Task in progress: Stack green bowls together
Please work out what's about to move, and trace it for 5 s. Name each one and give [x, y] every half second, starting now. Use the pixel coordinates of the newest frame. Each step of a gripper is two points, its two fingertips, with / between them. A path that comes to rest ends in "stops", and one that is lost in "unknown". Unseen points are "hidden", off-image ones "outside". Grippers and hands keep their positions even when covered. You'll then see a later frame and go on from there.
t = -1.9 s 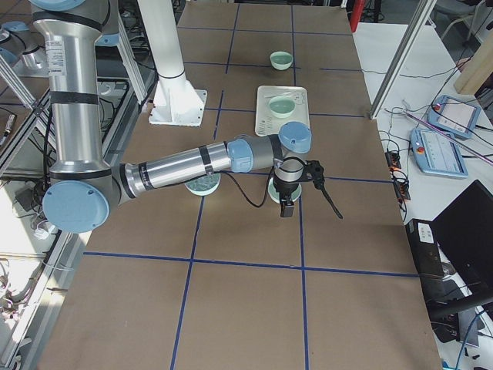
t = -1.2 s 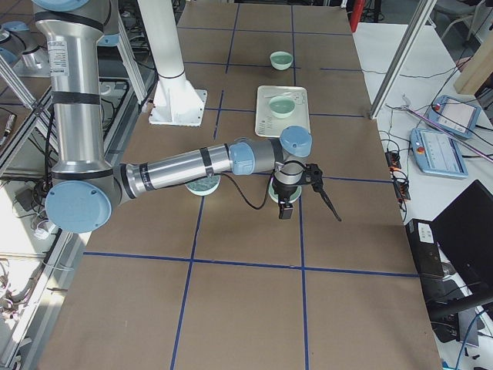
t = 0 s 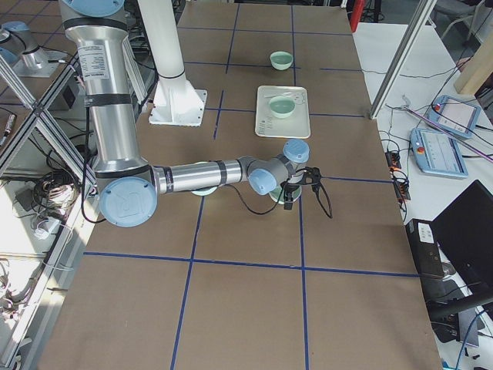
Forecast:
light green bowl: [285, 191] [285, 189] [285, 184] [287, 135] [286, 116] [284, 109] [282, 103] stops
robot's left gripper: outside outside outside outside outside outside outside outside [285, 7]/[282, 13] [285, 31]/[283, 37] [282, 43]/[281, 50]
robot's right gripper: [286, 188]/[286, 208] [283, 197]/[283, 207] [283, 192]/[284, 193] [288, 150]/[288, 151] [278, 112]/[278, 113] [278, 107]/[278, 108] [280, 108]/[280, 109] [283, 105]/[282, 109] [292, 102]/[286, 116] [298, 124]/[293, 142] [299, 130]/[294, 148]

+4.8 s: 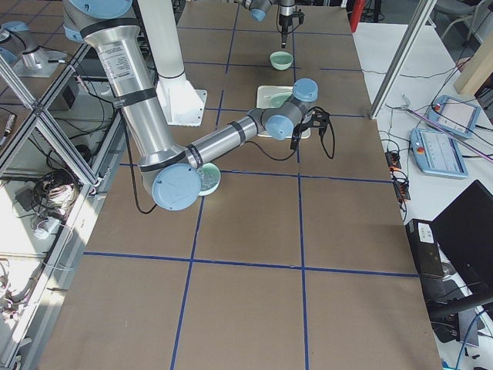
light green bowl: [281, 60] [281, 60] [285, 64] [289, 68] [291, 76] [287, 91] [286, 94] [284, 96] stops
robot's left gripper: [283, 40]/[282, 47] [280, 48]/[279, 54] [280, 53]/[280, 54] [288, 54]/[288, 55] [289, 70]/[289, 71] [285, 82]/[285, 82] [282, 84]/[282, 85] [285, 77]/[286, 82] [292, 44]/[290, 49] [292, 11]/[287, 18] outside
robot's right gripper: [299, 130]/[294, 148] [298, 131]/[294, 149] [299, 136]/[294, 155] [299, 144]/[295, 162] [298, 147]/[294, 166] [298, 148]/[293, 166] [298, 147]/[294, 166] [298, 148]/[294, 167] [300, 162]/[298, 182] [302, 185]/[305, 207] [297, 205]/[302, 229]

